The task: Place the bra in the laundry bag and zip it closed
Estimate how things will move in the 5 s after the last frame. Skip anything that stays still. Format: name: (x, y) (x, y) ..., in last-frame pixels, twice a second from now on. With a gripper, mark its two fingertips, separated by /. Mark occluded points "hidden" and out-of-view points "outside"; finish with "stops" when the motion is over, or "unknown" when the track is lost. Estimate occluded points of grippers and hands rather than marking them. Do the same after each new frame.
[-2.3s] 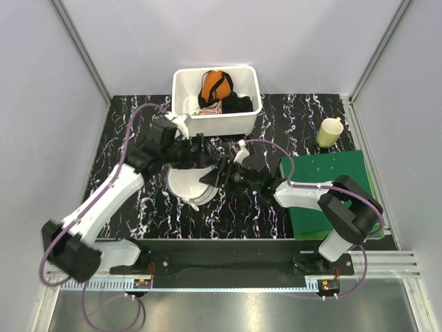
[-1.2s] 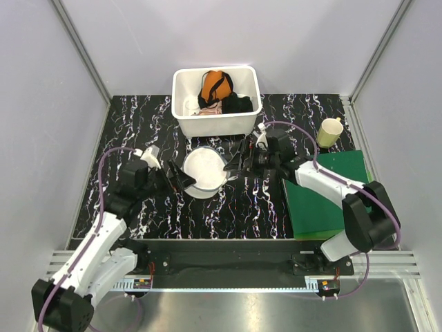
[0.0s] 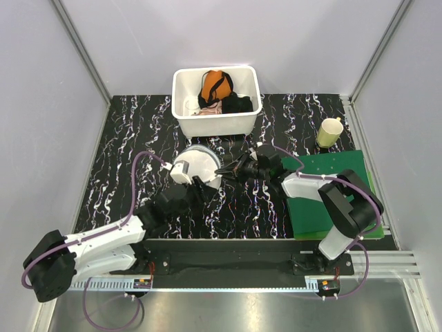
white round mesh laundry bag: (198, 170) (199, 170) (199, 170) (199, 170) (203, 170) (217, 168) (221, 174) (224, 173) (220, 168) (225, 177) (227, 176)
robot's left gripper: (207, 190)/(216, 189) (203, 189)/(212, 187) (206, 184)/(213, 182) (206, 182)/(206, 182) (201, 185)/(201, 185) (215, 192)/(215, 192) (229, 188)/(229, 188) (223, 187)/(223, 187) (210, 185)/(210, 185) (227, 191)/(227, 191) (232, 194)/(232, 194)
robot's right gripper: (216, 173)/(216, 173) (217, 171)/(217, 171) (216, 171)/(216, 171) (215, 172)/(215, 172) (223, 172)/(223, 172) (232, 157)/(243, 166) (234, 176)/(244, 189) (236, 175)/(236, 175) (232, 163)/(235, 165) (247, 177)/(260, 188) (237, 182)/(239, 186)

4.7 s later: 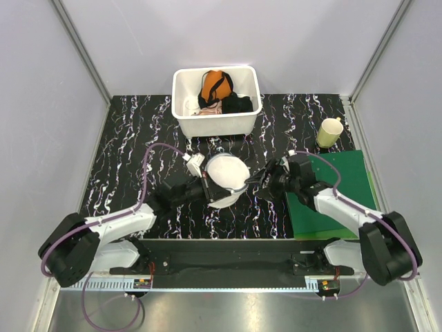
white round mesh laundry bag: (227, 180) (228, 174) (224, 168) (220, 171) stops
robot's left gripper: (230, 192)/(230, 192) (226, 193)/(226, 193) (209, 186)/(209, 186) (207, 188)/(221, 188) (211, 186)/(222, 186) (210, 180)/(222, 179) (213, 181)/(220, 179) (211, 183)/(221, 180) (206, 191)/(215, 188) (215, 187)/(221, 185) (215, 183)/(222, 181)
robot's right gripper: (246, 181)/(254, 192) (240, 182)/(240, 182) (233, 159)/(233, 159) (233, 169)/(233, 169) (232, 167)/(232, 167) stops

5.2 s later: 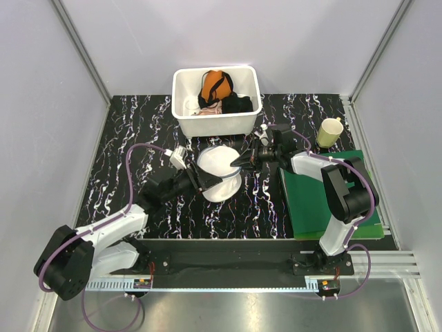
white round mesh laundry bag: (220, 173) (220, 174) (221, 174) (222, 171) (222, 171) (221, 171) (220, 170) (222, 173) (227, 178) stops
robot's left gripper: (216, 181)/(221, 179) (216, 180)/(217, 180) (215, 185)/(215, 185) (212, 185)/(220, 184) (215, 185)/(221, 183) (218, 181)/(221, 180) (218, 182)/(218, 182) (227, 187)/(227, 187) (236, 192)/(236, 192) (217, 184)/(217, 184) (222, 192)/(222, 192)
robot's right gripper: (231, 166)/(231, 166) (231, 166)/(231, 166) (231, 163)/(231, 163) (233, 163)/(233, 163) (232, 164)/(232, 164) (232, 163)/(232, 163) (232, 164)/(232, 164) (239, 164)/(254, 172) (240, 176)/(250, 187) (240, 174)/(240, 174) (234, 163)/(243, 167)

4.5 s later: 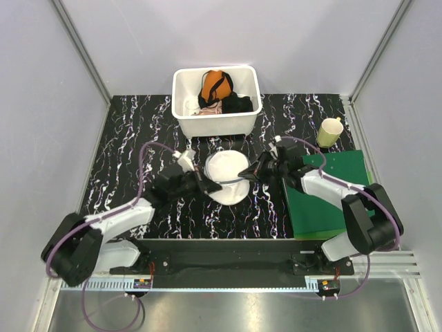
white round mesh laundry bag: (228, 177) (228, 175) (228, 176) (221, 183) (220, 185) (221, 185) (222, 175) (224, 175) (224, 178) (223, 182) (222, 183)
robot's left gripper: (221, 186)/(221, 186) (220, 191)/(220, 191) (237, 195)/(237, 195) (240, 197)/(240, 197) (241, 196)/(241, 196) (238, 197)/(238, 197) (206, 186)/(206, 186) (232, 197)/(232, 197) (234, 196)/(234, 196) (203, 190)/(204, 190) (206, 204)/(225, 209)
robot's right gripper: (240, 175)/(240, 175) (234, 164)/(241, 166) (247, 181)/(261, 190) (236, 177)/(243, 184) (232, 179)/(240, 185) (233, 185)/(233, 185) (237, 171)/(237, 171) (246, 176)/(260, 185) (239, 184)/(239, 184) (236, 176)/(245, 182) (240, 205)/(262, 204)

